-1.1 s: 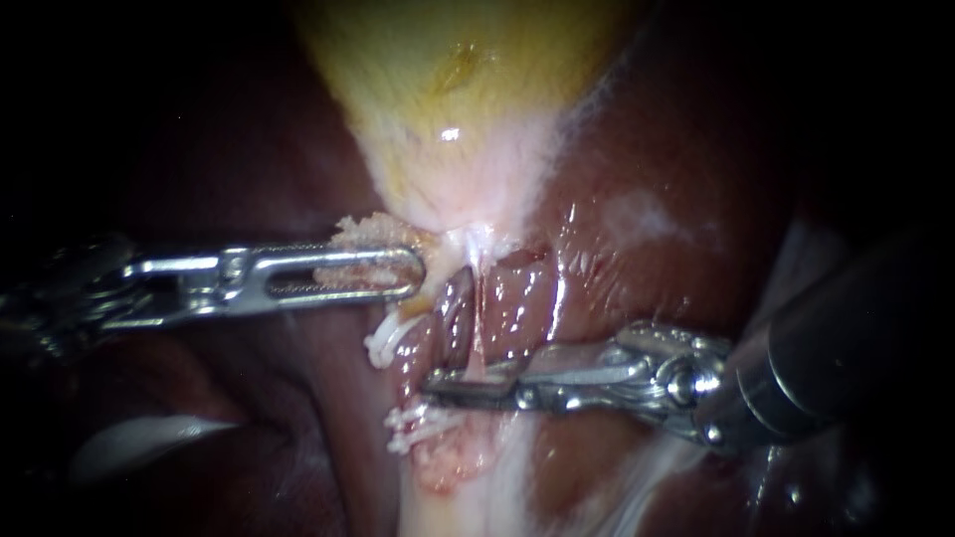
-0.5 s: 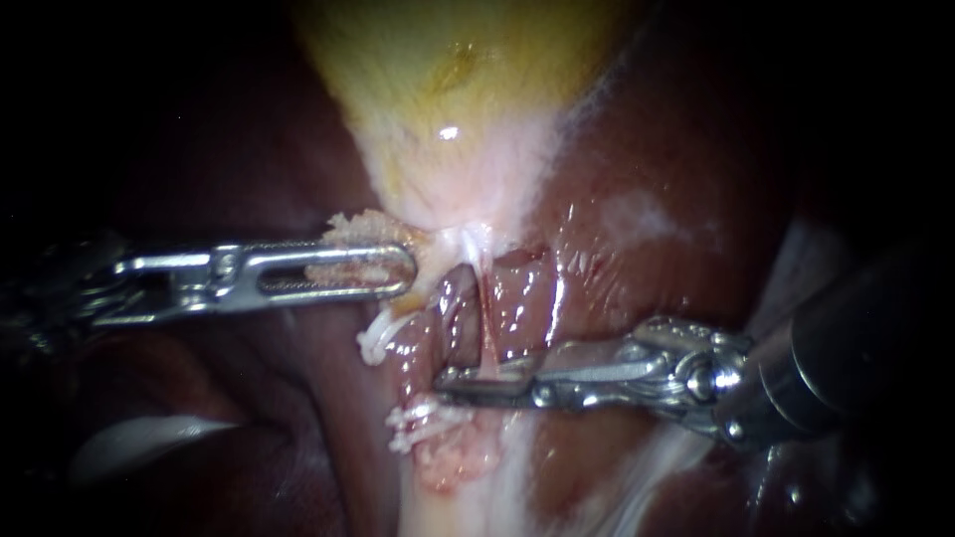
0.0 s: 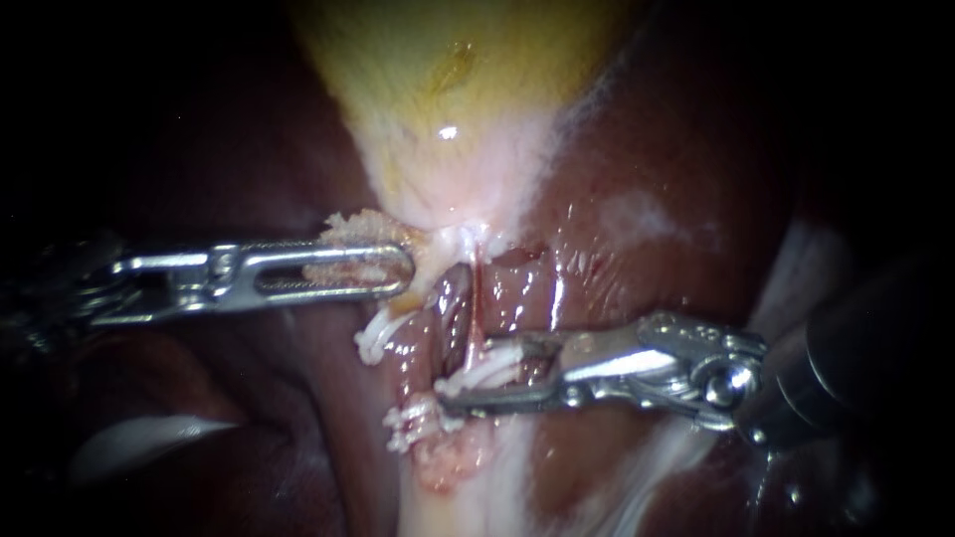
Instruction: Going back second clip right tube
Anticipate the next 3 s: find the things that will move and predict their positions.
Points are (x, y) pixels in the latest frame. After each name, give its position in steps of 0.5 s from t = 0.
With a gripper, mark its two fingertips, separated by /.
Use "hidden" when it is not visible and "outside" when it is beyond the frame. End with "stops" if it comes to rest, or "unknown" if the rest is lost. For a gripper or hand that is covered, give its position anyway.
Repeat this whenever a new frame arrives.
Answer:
right gripper: (454, 357)/(440, 403) (453, 349)/(442, 405) (453, 341)/(444, 408) (452, 333)/(446, 410) (502, 309)/(499, 392) (552, 284)/(552, 375) (582, 270)/(583, 364)

